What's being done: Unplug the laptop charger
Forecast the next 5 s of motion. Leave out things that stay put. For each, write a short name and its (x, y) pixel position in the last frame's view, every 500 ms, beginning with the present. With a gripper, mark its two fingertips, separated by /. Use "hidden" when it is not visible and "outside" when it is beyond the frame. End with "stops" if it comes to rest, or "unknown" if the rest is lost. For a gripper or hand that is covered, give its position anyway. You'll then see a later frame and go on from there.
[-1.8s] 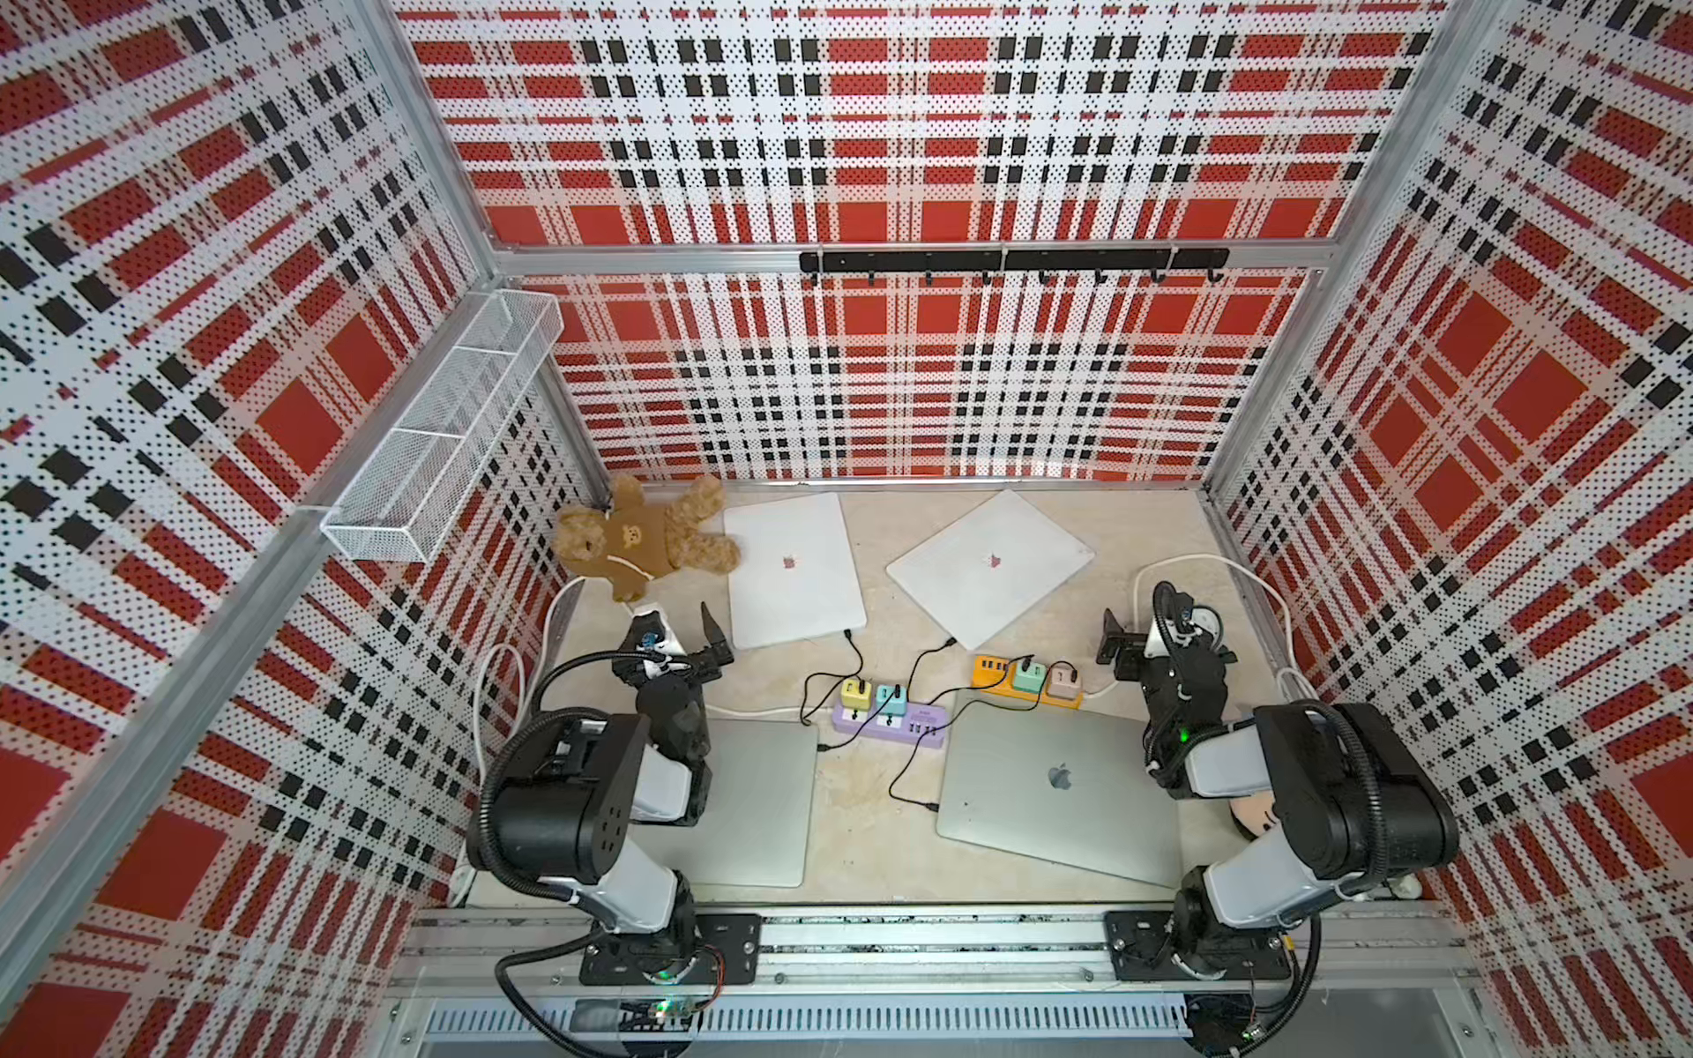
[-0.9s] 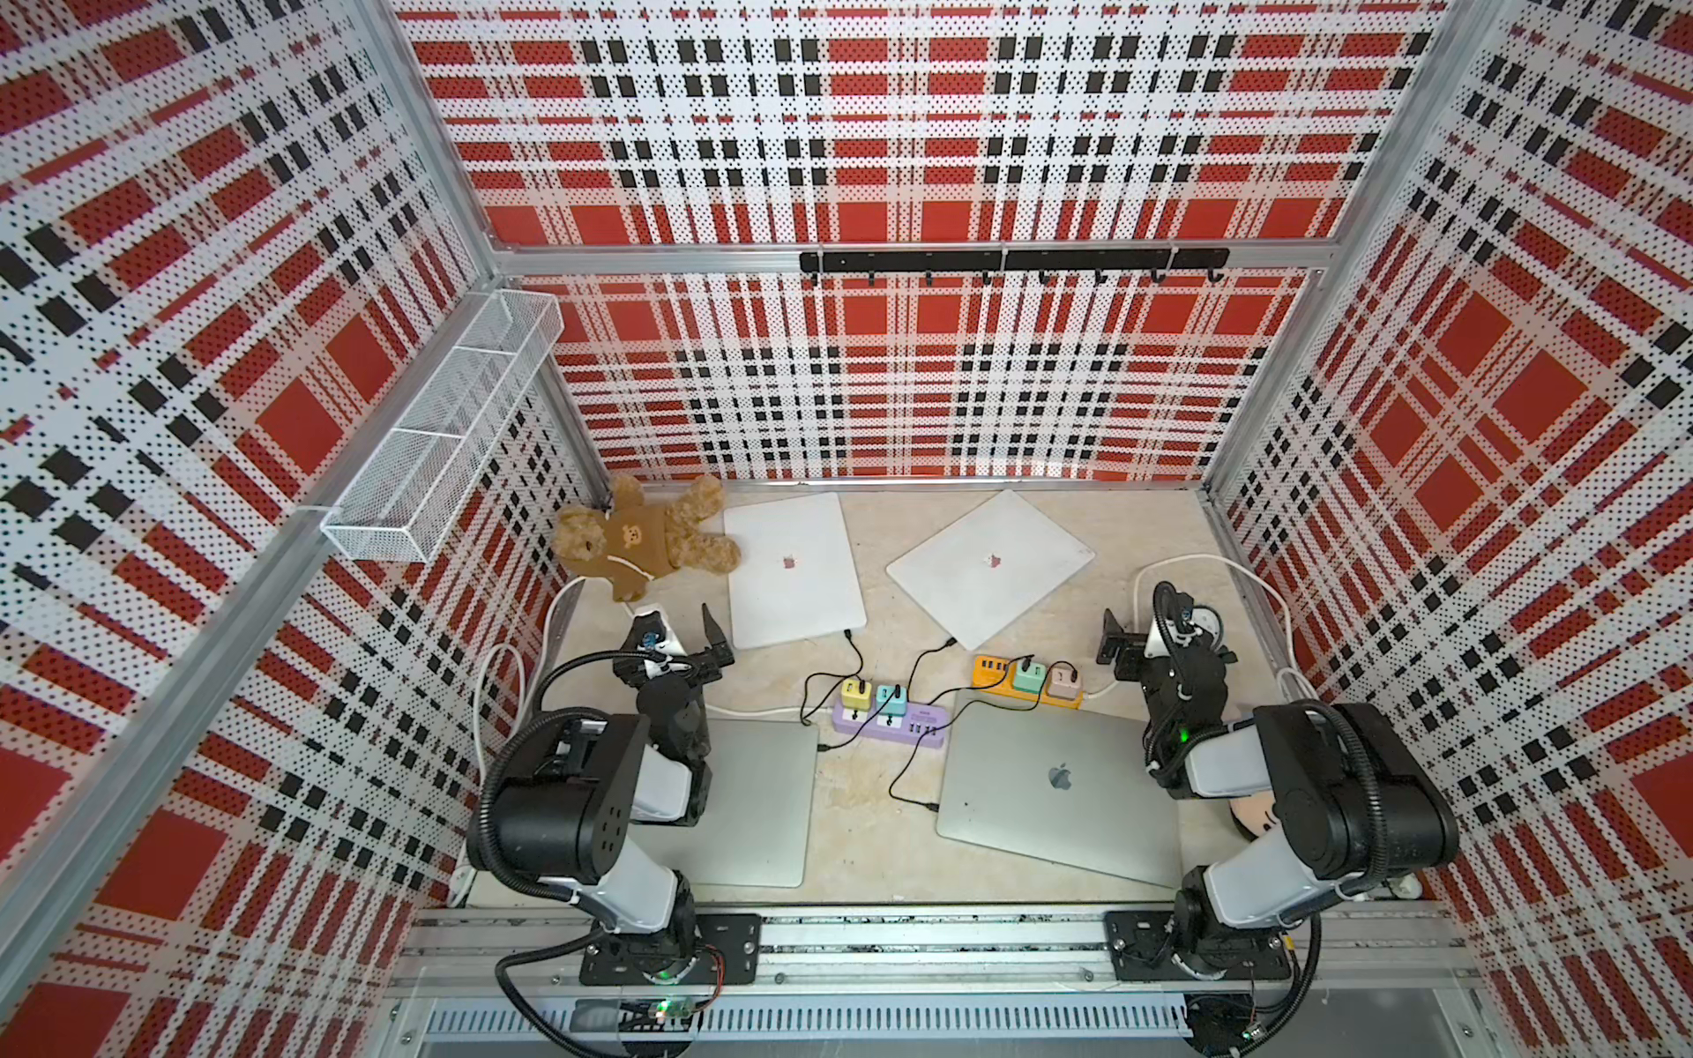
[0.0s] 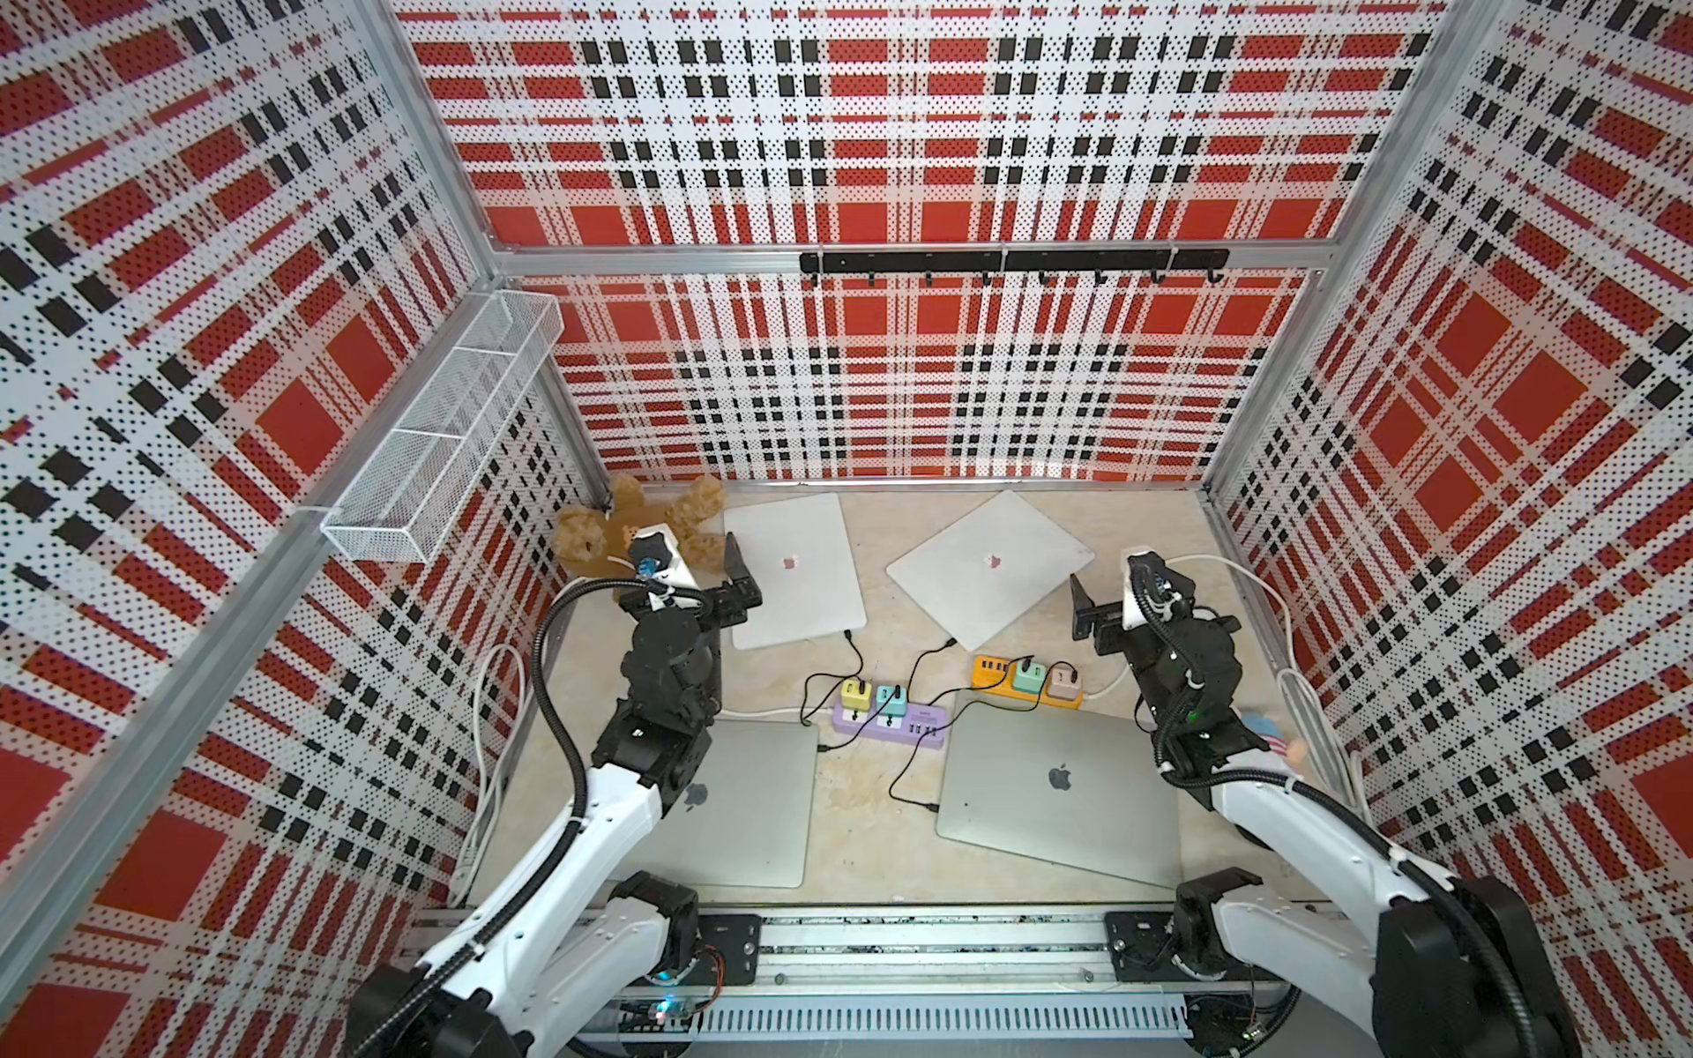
robot's left gripper: (659, 556)/(732, 538) (735, 639)/(780, 619) (744, 711)/(766, 697) (760, 723)/(764, 720) (772, 747)/(773, 745) (777, 751)/(778, 750) stops
robot's right gripper: (1072, 577)/(1145, 560) (948, 666)/(997, 610) (867, 763)/(887, 695) (840, 775)/(848, 717) (840, 781)/(845, 734) (826, 773)/(831, 730) (820, 769)/(825, 730) (822, 763)/(825, 736) stops

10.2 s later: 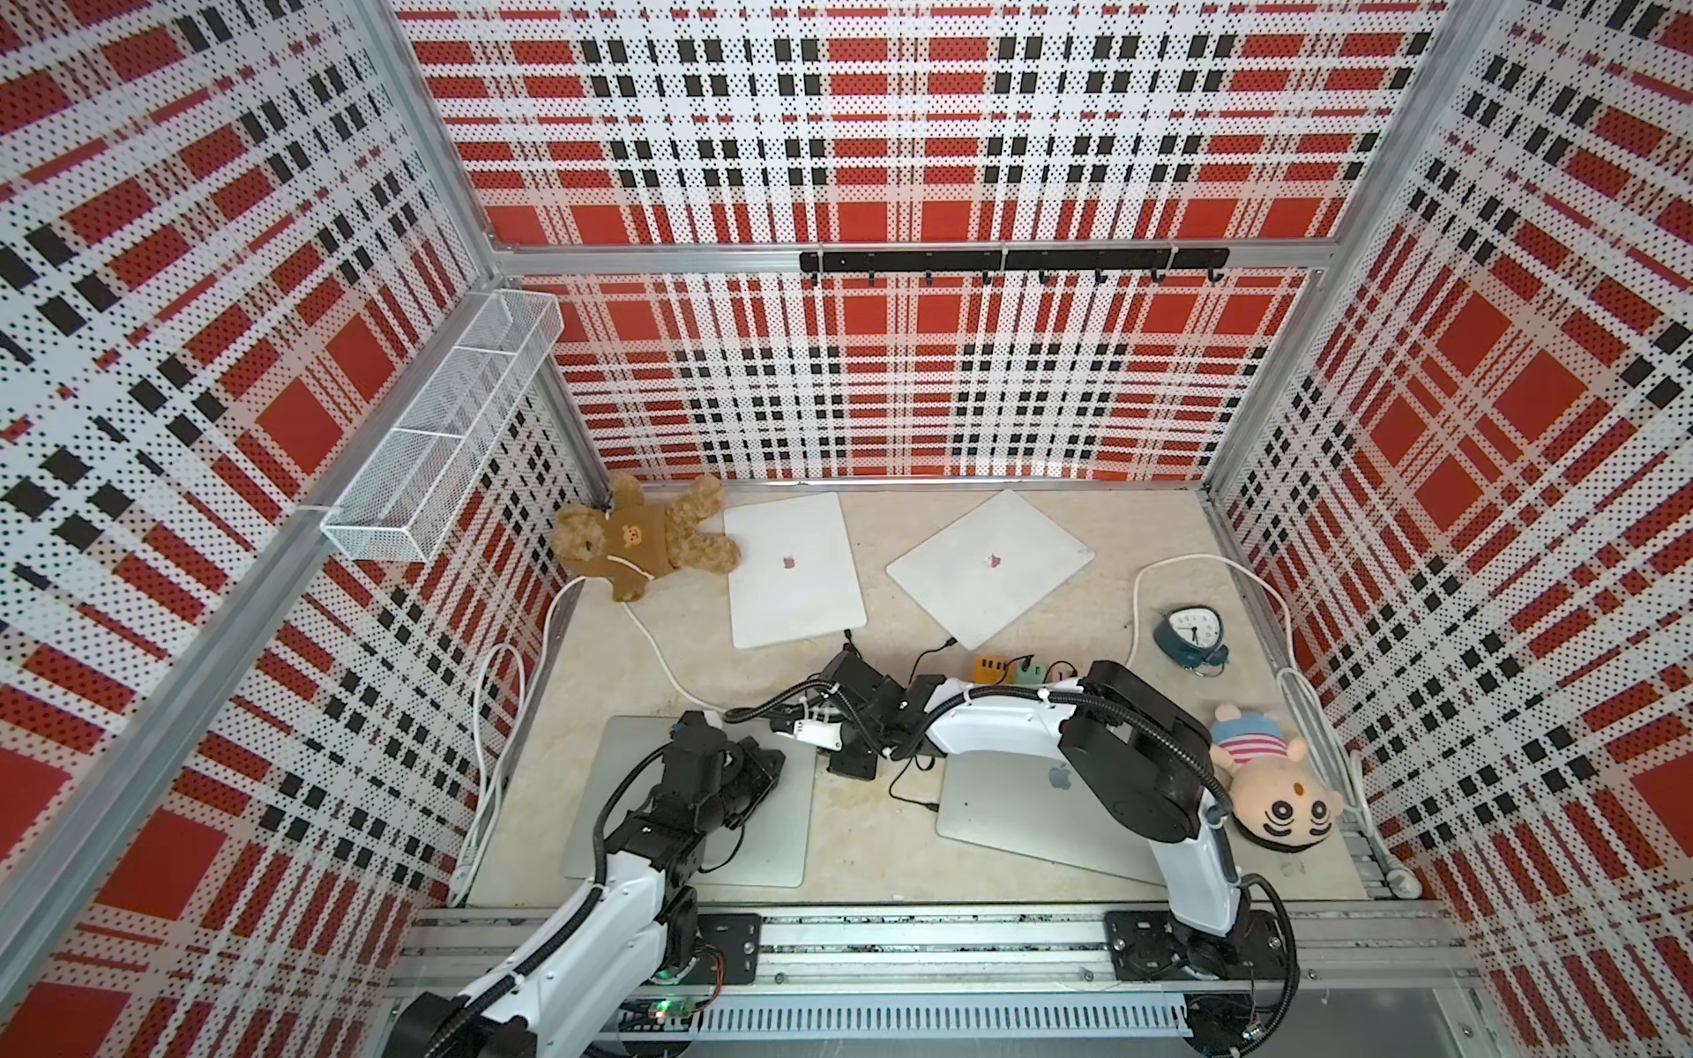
robot's left gripper: (781, 759)/(782, 758) (781, 759)/(782, 758) (782, 760)/(783, 759) (784, 763)/(784, 761) (789, 754)/(791, 753) (794, 720)/(812, 707) (809, 678)/(837, 664) (851, 680)/(886, 677) (865, 690)/(902, 692) (872, 695)/(911, 697) (875, 700)/(913, 702)
robot's right gripper: (825, 749)/(826, 742) (826, 749)/(827, 742) (827, 747)/(828, 741) (823, 753)/(826, 734) (829, 719)/(837, 695) (906, 664)/(930, 643) (937, 661)/(965, 653) (965, 654)/(988, 656) stops

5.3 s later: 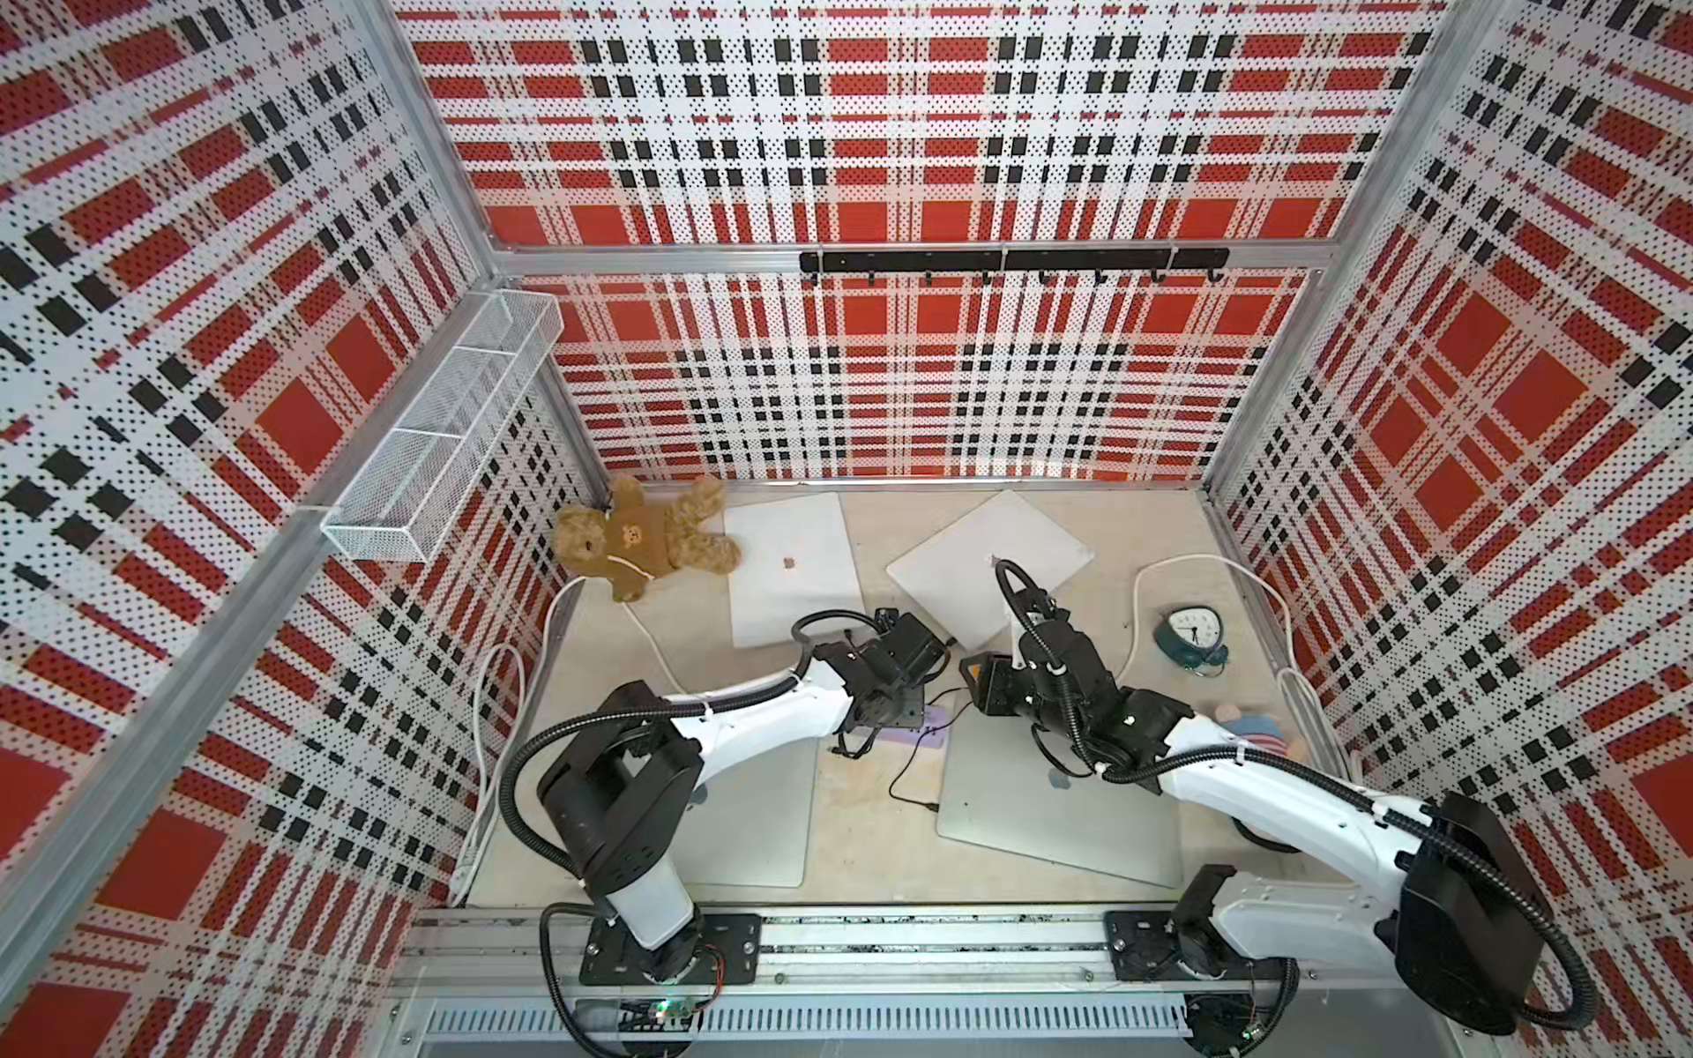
robot's right gripper: (963, 664)/(984, 665) (956, 664)/(976, 666) (948, 692)/(957, 694) (941, 713)/(943, 714) (938, 719)/(939, 719) (936, 720)/(937, 720) (934, 719)/(935, 719) stops

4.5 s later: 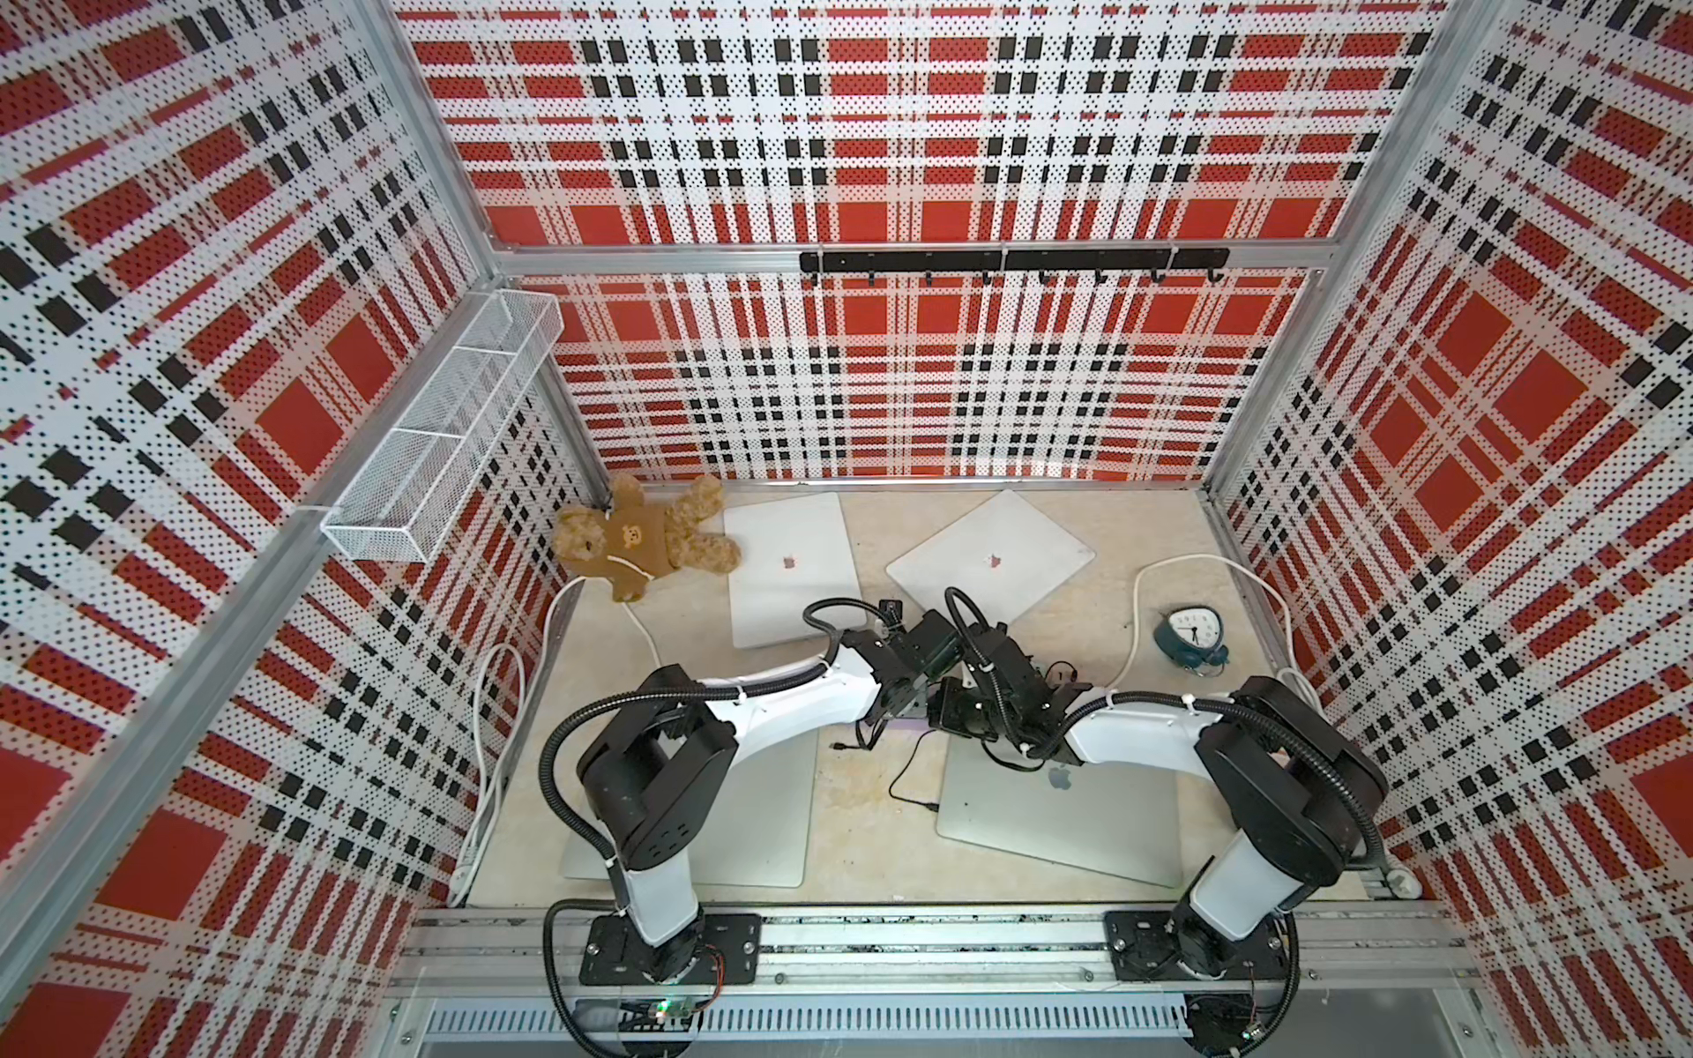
black charging cable: (865, 730) (859, 728) (853, 727) (849, 727) (849, 727) (849, 726) (861, 724) (873, 722) (849, 741) (844, 805) (841, 844)
purple power strip: (889, 712) (881, 708) (872, 705) stops
robot's left gripper: (873, 693)/(902, 694) (870, 694)/(899, 692) (866, 690)/(895, 690) (858, 690)/(887, 688) (857, 690)/(885, 687) (856, 690)/(884, 686) (882, 683)/(911, 682) (868, 681)/(897, 679) (852, 694)/(882, 691) (847, 763)/(877, 760) (853, 785)/(884, 781)
robot's right gripper: (926, 714)/(927, 715) (923, 714)/(925, 714) (919, 709)/(921, 710) (914, 705)/(915, 706) (913, 704)/(914, 705) (911, 703)/(913, 704) (907, 699)/(908, 700) (906, 699)/(907, 699) (904, 707)/(906, 708) (907, 657)/(911, 658) (938, 643)/(944, 644)

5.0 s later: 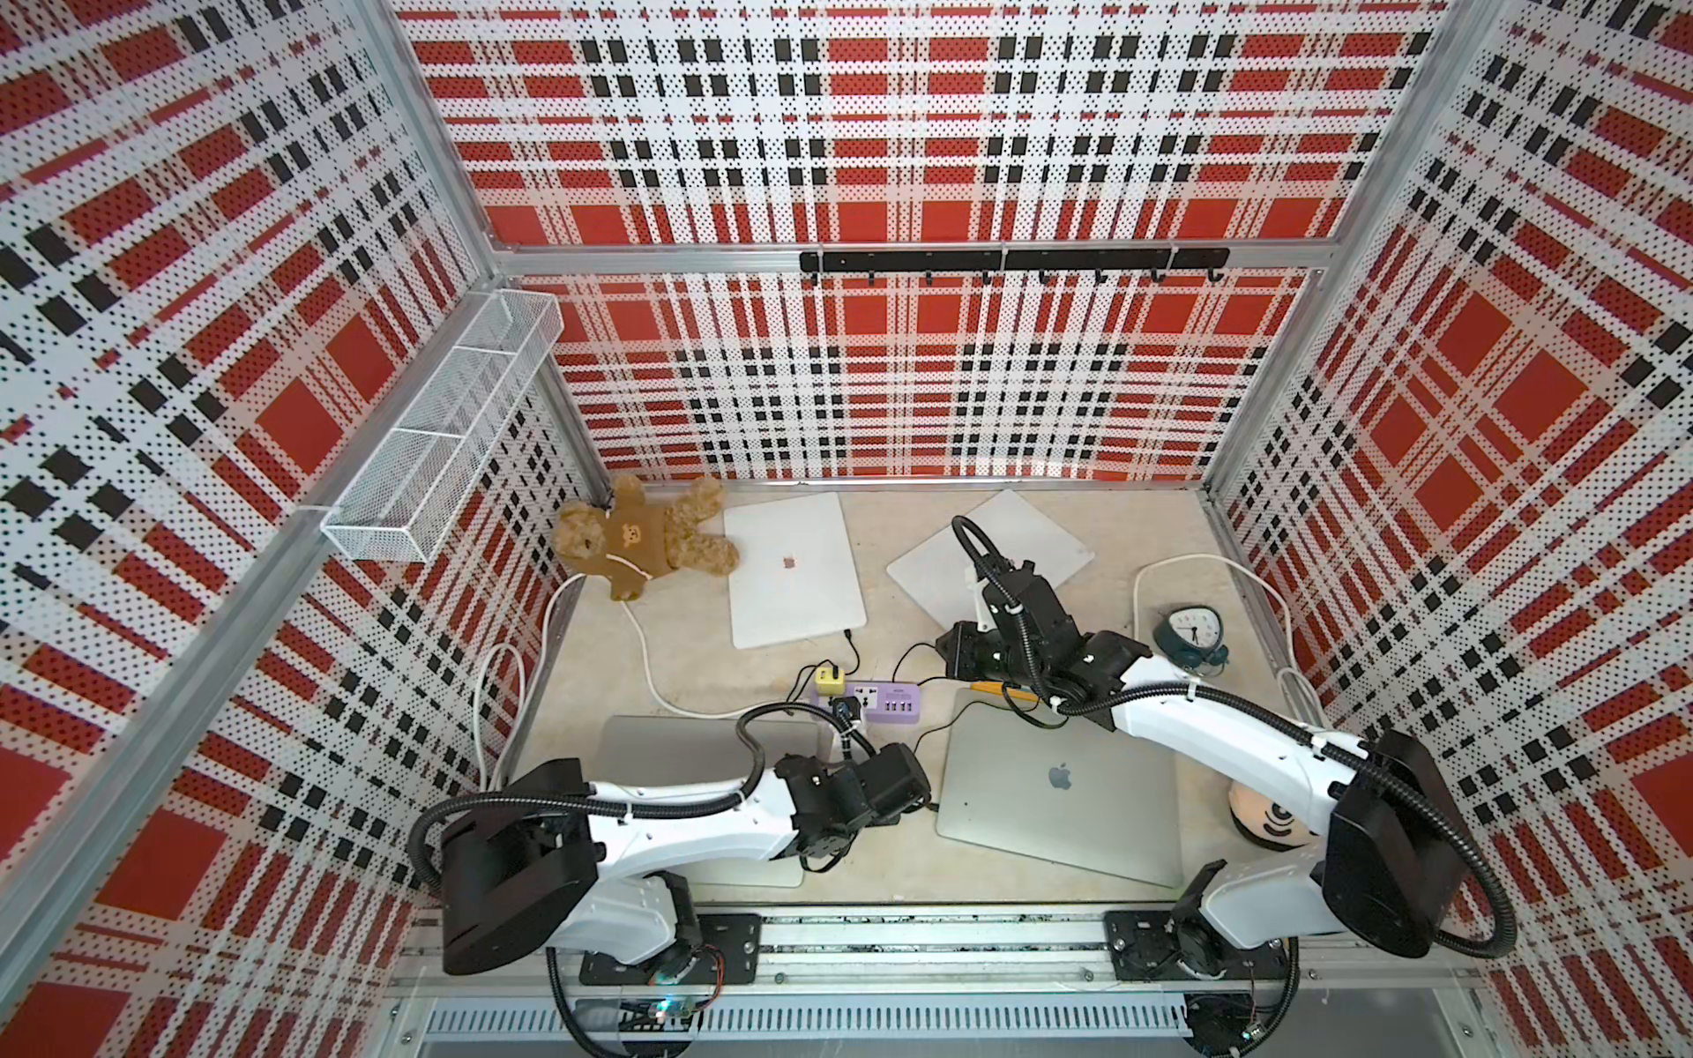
robot's left gripper: (853, 785)/(884, 781) (852, 780)/(886, 776) (845, 765)/(888, 759) (806, 692)/(829, 683) (781, 653)/(800, 645) (774, 634)/(784, 629) (798, 619)/(800, 618) (816, 624)/(817, 623) stops
robot's right gripper: (938, 643)/(944, 644) (944, 644)/(950, 644) (943, 647)/(949, 647) (937, 661)/(944, 662) (917, 664)/(926, 663) (880, 638)/(891, 637) (855, 629)/(867, 628) (841, 629)/(854, 628) stops

